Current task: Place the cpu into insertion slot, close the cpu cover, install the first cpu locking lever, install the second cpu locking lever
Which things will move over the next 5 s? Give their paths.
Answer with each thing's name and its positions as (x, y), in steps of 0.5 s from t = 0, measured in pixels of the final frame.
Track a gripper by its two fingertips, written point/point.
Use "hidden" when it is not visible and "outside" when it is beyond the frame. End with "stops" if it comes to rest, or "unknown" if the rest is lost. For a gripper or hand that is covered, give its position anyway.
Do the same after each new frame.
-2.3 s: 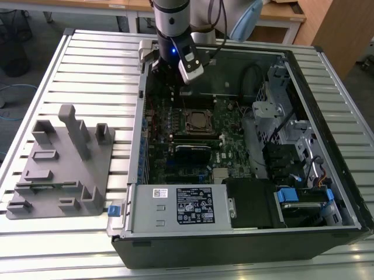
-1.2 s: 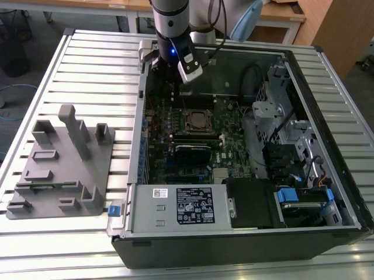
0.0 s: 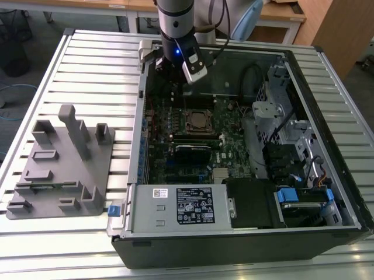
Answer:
metal cpu locking lever: (185, 102) (186, 102) (188, 102) (190, 102) (193, 103) stops
robot gripper: (179, 96)/(182, 96) (181, 96)/(184, 96) (182, 96)/(185, 96) (184, 95)/(187, 95) (186, 95)/(189, 95) (188, 95)/(191, 95) (188, 95)/(191, 95) (188, 95)/(191, 95) (189, 96)/(192, 96) (190, 97)/(193, 97) (191, 98)/(194, 98)

